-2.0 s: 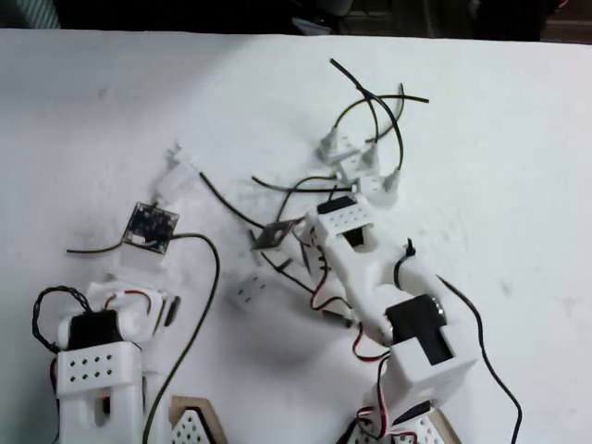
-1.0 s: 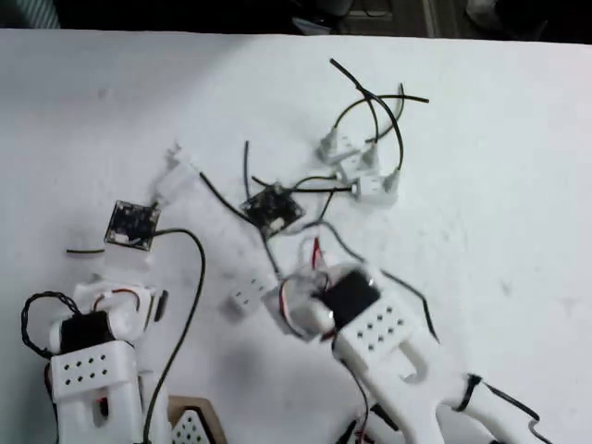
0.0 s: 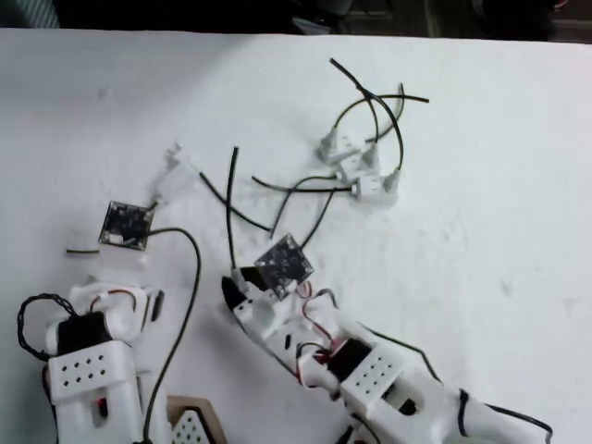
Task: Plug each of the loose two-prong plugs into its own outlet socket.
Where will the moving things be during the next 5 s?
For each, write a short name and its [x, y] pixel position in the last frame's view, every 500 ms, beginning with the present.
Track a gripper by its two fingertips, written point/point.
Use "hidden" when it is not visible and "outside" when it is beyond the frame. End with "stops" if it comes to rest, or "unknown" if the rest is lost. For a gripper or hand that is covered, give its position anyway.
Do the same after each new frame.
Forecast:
white plug with black cord: [243, 288] [243, 291] [241, 291] [237, 286] [239, 286] [243, 288] [244, 291] [245, 293] [246, 295] [251, 298] [255, 300]
white socket with black cord: [254, 292] [253, 294] [253, 294] [250, 293] [251, 293] [252, 295] [252, 297] [254, 300] [257, 303] stops
left gripper: [134, 298]/[153, 301] [134, 298]/[153, 301] [134, 298]/[153, 301] [134, 298]/[153, 301] [134, 298]/[153, 301] [136, 297]/[154, 300] [143, 295]/[162, 299] [170, 289]/[188, 295] [209, 280]/[228, 290] [209, 285]/[227, 294] [169, 285]/[188, 291]
right gripper: [224, 277]/[246, 267] [225, 282]/[246, 272] [223, 282]/[245, 271] [219, 278]/[241, 269] [223, 278]/[244, 269] [226, 281]/[247, 272] [228, 285]/[249, 275] [230, 291]/[251, 280] [232, 298]/[253, 286] [234, 298]/[255, 286] [241, 296]/[261, 286]

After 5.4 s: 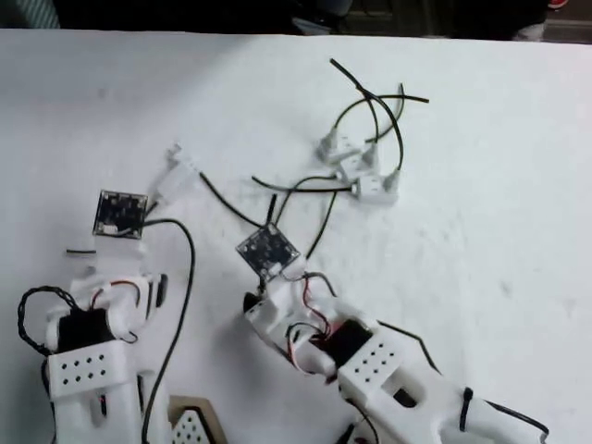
white plug with black cord: [259, 302] [256, 301] [256, 303] [255, 304] [253, 304] [253, 306] [251, 306] [265, 273] [294, 218] [307, 200] [319, 183]
white socket with black cord: [260, 307] [258, 307] [259, 309] [259, 310] [259, 312] [260, 314] [258, 315] [274, 282] [300, 225] [301, 211] [302, 196]
left gripper: [137, 285]/[157, 288] [137, 285]/[157, 288] [137, 285]/[157, 288] [137, 285]/[157, 288] [137, 285]/[157, 288] [138, 286]/[158, 288] [138, 286]/[158, 289] [138, 287]/[158, 290] [133, 282]/[154, 285] [122, 269]/[144, 272] [111, 256]/[134, 260]
right gripper: [246, 295]/[266, 287] [243, 295]/[263, 287] [242, 298]/[262, 290] [242, 302]/[262, 293] [241, 307]/[261, 297] [244, 311]/[263, 300] [243, 312]/[262, 301] [256, 279]/[276, 268] [287, 239]/[306, 229] [305, 258]/[323, 248] [324, 276]/[340, 267]

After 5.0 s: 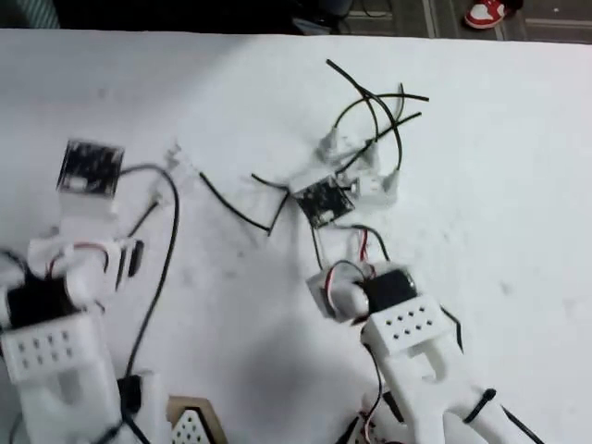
white socket with black cord: [176, 183] [176, 183] [174, 183] [175, 190] [190, 223] [205, 257] [217, 284] [219, 286] [232, 293] [236, 294] [237, 293]
left gripper: [111, 256]/[134, 260] [134, 187]/[167, 209] [149, 174]/[176, 194] [162, 183]/[183, 196] [178, 216]/[198, 233] [193, 250]/[213, 269] [203, 277]/[223, 296] [195, 277]/[214, 290] [207, 293]/[228, 315] [216, 296]/[237, 317] [221, 293]/[241, 313]
right gripper: [324, 276]/[340, 267] [325, 280]/[342, 272] [329, 279]/[346, 271] [333, 276]/[350, 270] [336, 276]/[352, 270] [338, 275]/[354, 269] stops

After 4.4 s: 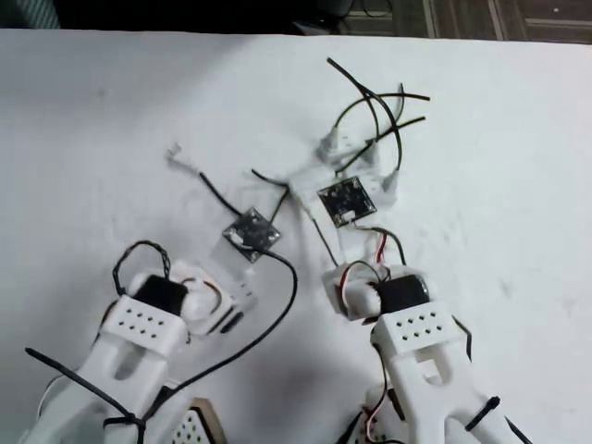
white plug with black cord: [183, 160] [183, 160] [183, 160] [183, 160] [183, 160] [183, 160] [183, 160] [184, 161] [185, 165] [254, 179] [300, 208]
left gripper: [215, 296]/[236, 318] [220, 294]/[240, 314] [225, 291]/[244, 309] [197, 282]/[221, 296] [170, 273]/[198, 284] [151, 275]/[178, 282] [138, 286]/[159, 289] [130, 292]/[148, 292] stops
right gripper: [339, 275]/[356, 269] [341, 274]/[358, 268] [343, 273]/[360, 267] [345, 271]/[361, 266] [346, 270]/[363, 264] [312, 260]/[329, 252] [255, 245]/[273, 232] [217, 223]/[233, 208] [209, 190]/[220, 179] [258, 186]/[270, 172] [299, 215]/[312, 200]

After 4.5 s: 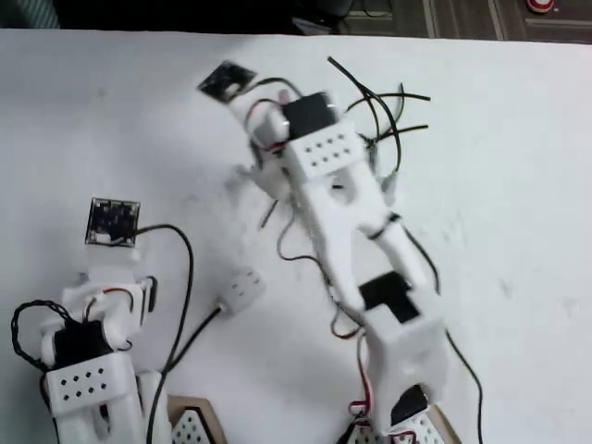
white plug with black cord: [254, 179] [300, 208] [345, 236] [387, 265] [419, 295] [426, 302] [426, 302] [404, 289] [376, 273] [369, 267] [375, 269]
right gripper: [258, 186]/[270, 172] [299, 215]/[312, 200] [340, 243]/[354, 229] [380, 273]/[393, 257] [416, 304]/[422, 286] [424, 311]/[428, 293] [424, 312]/[428, 293] [401, 299]/[408, 280] [372, 282]/[383, 264] [364, 277]/[376, 259] [370, 279]/[382, 262]

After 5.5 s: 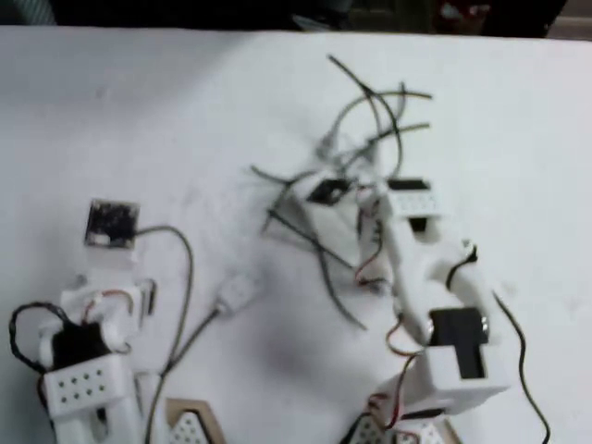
white plug with black cord: [373, 280] [375, 283] [373, 285] [373, 282] [362, 282] [348, 284] [326, 286] [289, 290] [253, 294] [249, 292] [251, 287]
left gripper: [130, 293]/[149, 293] [131, 294]/[150, 294] [131, 294]/[150, 294] [131, 294]/[150, 294] [134, 293]/[152, 294] [137, 292]/[155, 293] [145, 289]/[164, 291] [161, 282]/[180, 286] [177, 275]/[197, 281] [171, 264]/[191, 269] [132, 244]/[154, 244]
right gripper: [369, 290]/[381, 273] [372, 292]/[384, 275] [369, 294]/[381, 276] [369, 293]/[380, 274] [358, 293]/[370, 275] [345, 294]/[357, 277] [320, 295]/[335, 280] [279, 298]/[298, 283] [239, 300]/[260, 285] [231, 298]/[253, 284] [233, 292]/[255, 280]

